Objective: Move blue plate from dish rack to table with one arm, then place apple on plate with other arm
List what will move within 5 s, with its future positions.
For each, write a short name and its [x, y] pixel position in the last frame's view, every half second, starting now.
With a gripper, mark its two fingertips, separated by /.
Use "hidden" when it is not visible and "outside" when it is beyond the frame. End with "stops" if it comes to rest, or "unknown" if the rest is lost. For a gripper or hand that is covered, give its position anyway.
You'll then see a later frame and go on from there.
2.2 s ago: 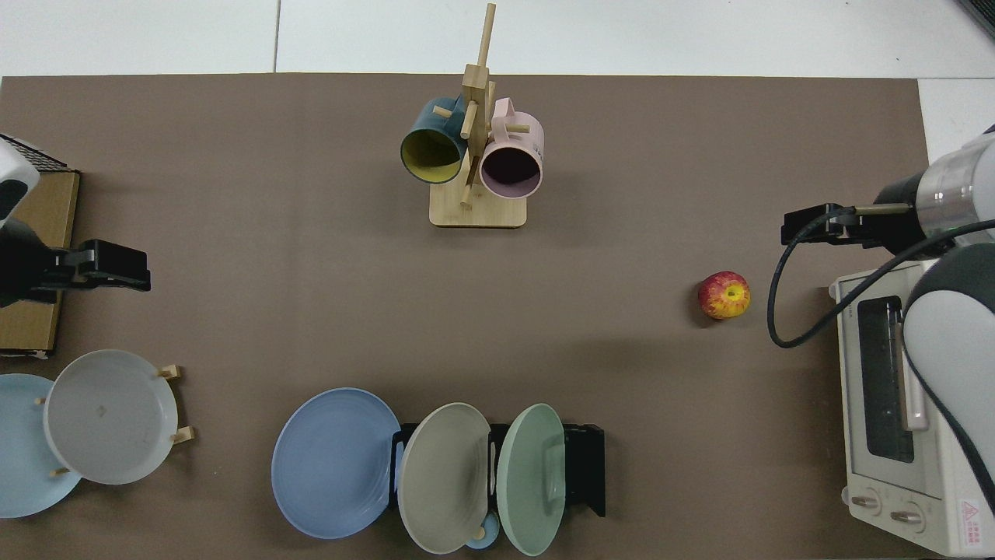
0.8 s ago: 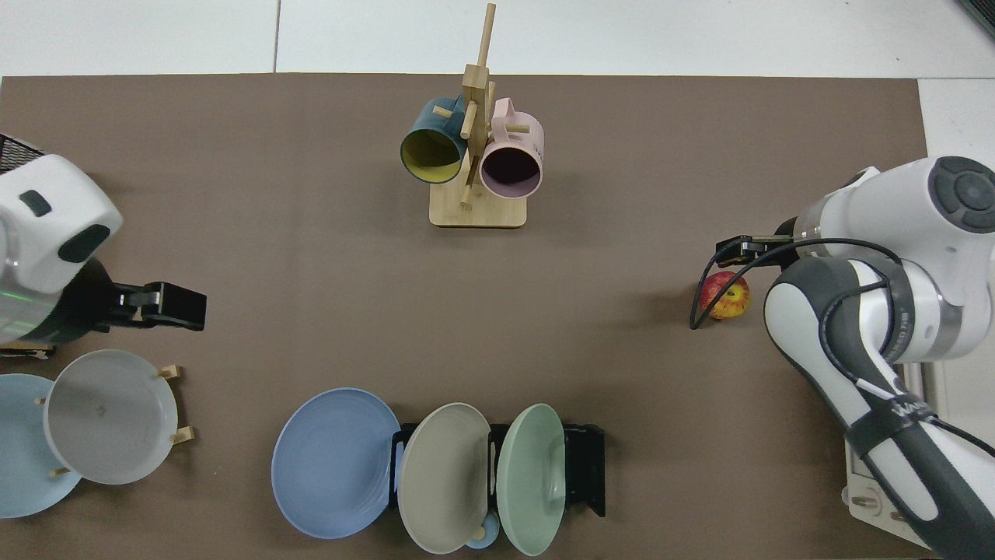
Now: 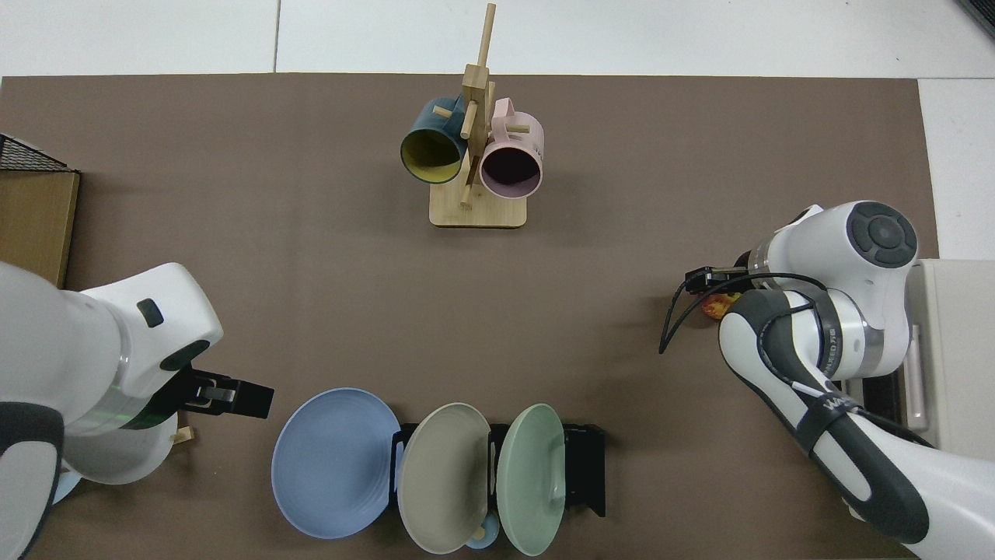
blue plate: [336, 462] [336, 462] [336, 462] [336, 462] [323, 448] [300, 405] [321, 338] [407, 309] [458, 311] [470, 310] [470, 310]
red-yellow apple: [724, 296] [724, 296] [724, 296] [724, 296] [740, 287] [770, 279] [805, 275] [792, 274] [724, 270] [645, 268] [570, 284]
robot's left gripper: [258, 404]/[174, 392] [311, 438]/[239, 422] [308, 444]/[238, 431] [309, 449]/[258, 440] [279, 442]/[275, 442] [227, 406]/[222, 406] [251, 325]/[247, 325] [360, 301]/[356, 301] [415, 300]/[412, 300] [422, 293]/[384, 291] [309, 261]/[250, 246]
robot's right gripper: [749, 291]/[695, 289] [746, 293]/[693, 292] [744, 294]/[693, 293] [737, 295]/[696, 294] [743, 281]/[702, 280] [774, 269]/[728, 267] [834, 276]/[778, 273] [806, 276]/[747, 260] [756, 269]/[702, 245] [664, 275]/[614, 246] [595, 280]/[549, 255]

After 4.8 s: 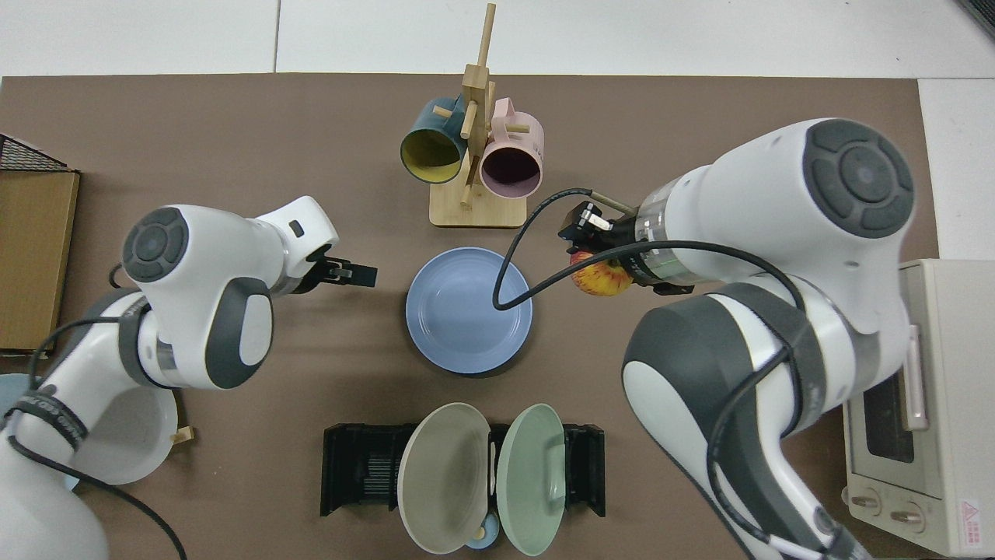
red-yellow apple: [603, 271] [535, 297] [492, 322] [483, 333] stops
robot's left gripper: [368, 276]/[316, 267] [253, 247]/[186, 224] [237, 241]/[166, 214] [235, 249]/[162, 228] [218, 252]/[146, 249] [214, 252]/[141, 250] [217, 252]/[145, 250] [216, 250]/[143, 248] [216, 250]/[142, 248] [210, 249]/[136, 247] [191, 242]/[112, 245]
robot's right gripper: [621, 276]/[574, 248] [557, 297]/[512, 276] [509, 324]/[467, 309] [503, 331]/[462, 320] [503, 336]/[463, 324] [512, 328]/[458, 313] [600, 258]/[538, 242] [787, 232]/[716, 227] [930, 248]/[846, 252] [942, 247]/[857, 251] [941, 247]/[856, 252]

